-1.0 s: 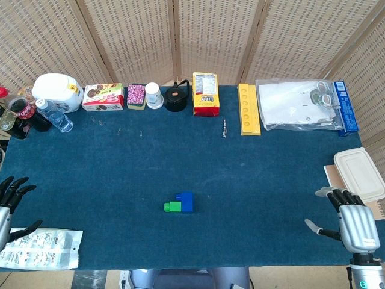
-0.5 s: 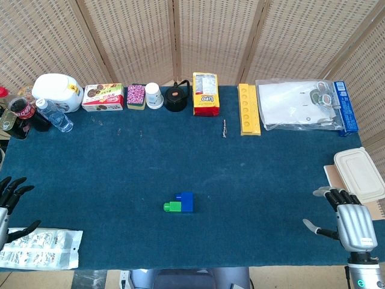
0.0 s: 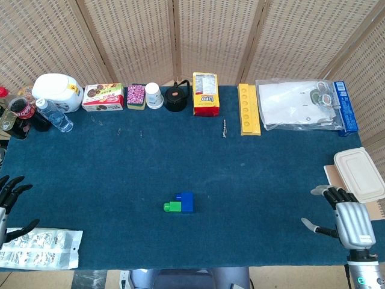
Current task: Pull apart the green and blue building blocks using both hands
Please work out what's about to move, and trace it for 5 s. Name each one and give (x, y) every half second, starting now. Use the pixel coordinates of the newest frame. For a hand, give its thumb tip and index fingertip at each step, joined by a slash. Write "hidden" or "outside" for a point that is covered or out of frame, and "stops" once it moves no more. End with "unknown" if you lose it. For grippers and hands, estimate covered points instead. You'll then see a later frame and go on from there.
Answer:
green building block: (173, 207) (173, 207) (173, 207) (173, 207) (173, 207) (173, 207) (173, 207) (170, 204) (171, 200) (174, 200) (178, 197)
left robot hand: (39, 220)/(32, 185) (38, 216)/(32, 181) (35, 214)/(29, 180) (29, 215)/(21, 180) (22, 218)/(13, 183) (22, 218)/(13, 183) (22, 217)/(14, 182) (22, 216)/(13, 182) (29, 216)/(24, 180) (66, 211)/(72, 178) (120, 204)/(138, 176)
right robot hand: (301, 219)/(311, 192) (259, 217)/(258, 188) (218, 219)/(211, 182) (194, 220)/(183, 178) (183, 217)/(171, 178) (186, 217)/(178, 187) (190, 214)/(184, 188) (186, 212)/(183, 186) (186, 209)/(186, 183) (189, 211)/(192, 185) (193, 209)/(197, 183)

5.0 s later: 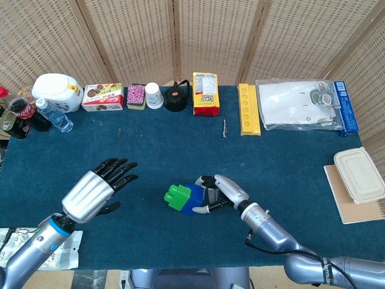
green building block: (178, 197) (183, 192) (183, 194) (182, 195) (168, 191) (130, 185) (110, 191) (117, 192) (138, 190) (145, 185) (144, 182)
blue building block: (192, 199) (197, 194) (197, 196) (198, 197) (201, 194) (210, 191) (217, 190) (222, 189) stops
left robot hand: (120, 204)/(138, 176) (161, 200)/(182, 175) (173, 204)/(194, 179) (174, 205)/(194, 185) (160, 202)/(179, 180) (125, 197)/(140, 174) (106, 203)/(119, 178) (112, 204)/(126, 180) (133, 200)/(148, 177) (132, 194)/(147, 165) (98, 192)/(106, 150)
right robot hand: (193, 209)/(197, 183) (199, 205)/(202, 179) (198, 207)/(201, 181) (200, 207)/(203, 181) (204, 203)/(207, 179) (212, 200)/(216, 176) (220, 201)/(222, 177) (228, 200)/(224, 166) (238, 192)/(238, 154) (251, 184)/(254, 145) (271, 182)/(278, 147)

